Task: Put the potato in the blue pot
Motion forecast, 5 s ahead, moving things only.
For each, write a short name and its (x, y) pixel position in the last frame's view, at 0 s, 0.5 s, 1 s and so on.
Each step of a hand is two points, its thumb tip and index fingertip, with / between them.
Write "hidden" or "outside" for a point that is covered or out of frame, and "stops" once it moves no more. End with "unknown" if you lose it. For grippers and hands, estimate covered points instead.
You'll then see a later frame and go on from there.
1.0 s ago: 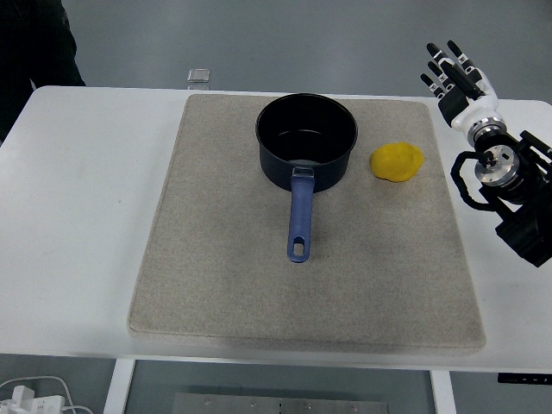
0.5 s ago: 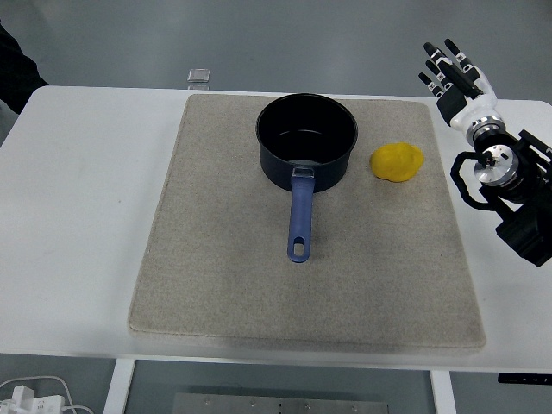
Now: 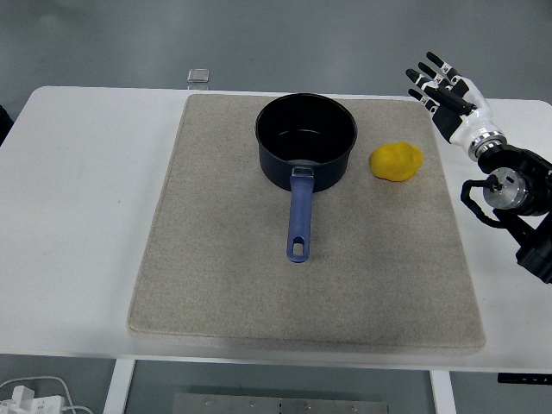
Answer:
black and white robot hand: (408, 72)/(428, 54) (374, 121)/(386, 67) (367, 154)/(360, 93) (376, 171)/(363, 111) (379, 174)/(366, 118) (383, 178)/(371, 122) (390, 182)/(377, 127) (389, 182)/(376, 130) (384, 178)/(372, 133) (382, 177)/(372, 142) (387, 169)/(379, 136)

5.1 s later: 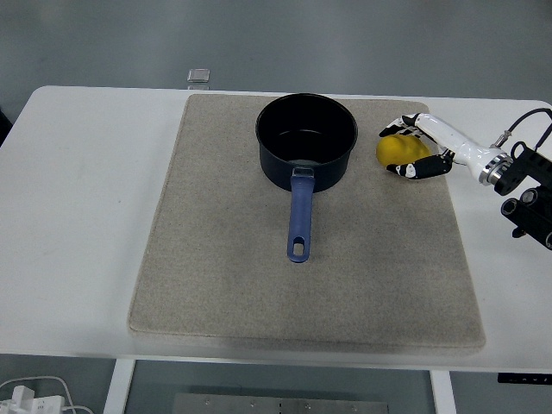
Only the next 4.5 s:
yellow potato: (403, 152) (373, 86) (297, 82) (291, 97) (312, 119) (314, 124) (310, 143) (305, 161) stops
black and white robot hand: (387, 167)/(379, 135) (357, 101)/(351, 64) (282, 97)/(273, 59) (276, 112)/(266, 77) (296, 134)/(289, 100) (300, 135)/(292, 101) (302, 134)/(294, 95) (302, 122)/(303, 61) (335, 52)/(364, 19) (407, 17)/(437, 10)

